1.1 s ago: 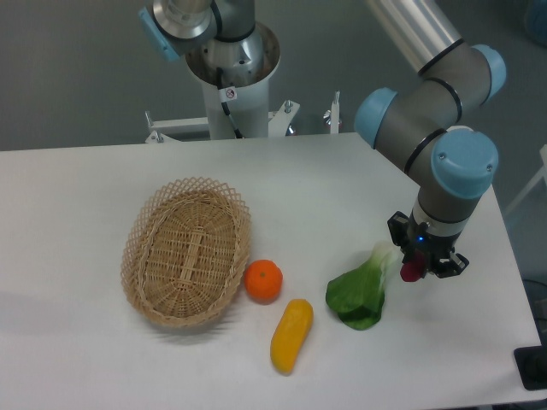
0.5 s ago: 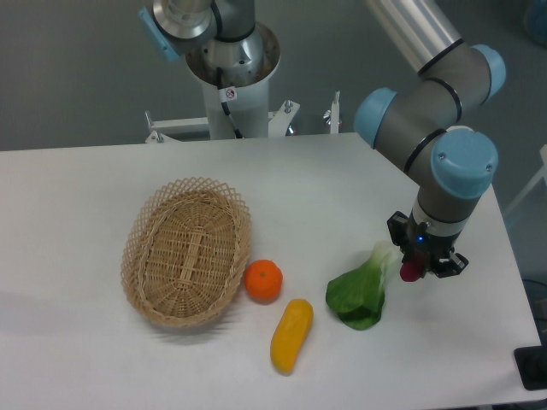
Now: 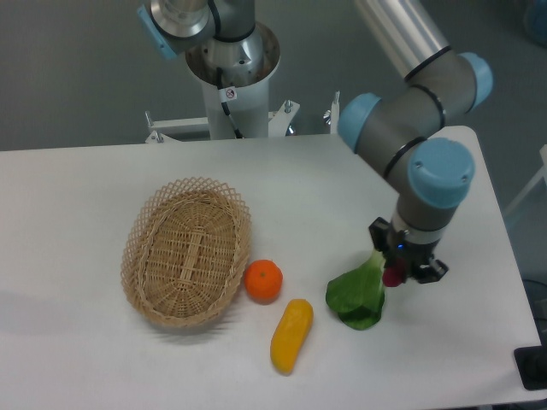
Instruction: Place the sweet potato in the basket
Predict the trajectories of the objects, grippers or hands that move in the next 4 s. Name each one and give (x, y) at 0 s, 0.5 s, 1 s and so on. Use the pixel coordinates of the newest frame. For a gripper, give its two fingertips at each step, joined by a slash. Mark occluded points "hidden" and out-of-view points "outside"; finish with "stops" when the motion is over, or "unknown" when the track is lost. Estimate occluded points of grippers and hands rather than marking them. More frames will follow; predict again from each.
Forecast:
purple sweet potato: (401, 270) (344, 281) (270, 273) (214, 255) (211, 258) stops
gripper: (404, 272)/(399, 268) (341, 285)/(337, 280) (266, 281)/(262, 277) (203, 262)/(200, 256) (198, 254)/(190, 239) (207, 263)/(186, 225) (278, 266)/(247, 232) (383, 260)/(345, 228) (433, 272)/(391, 241)

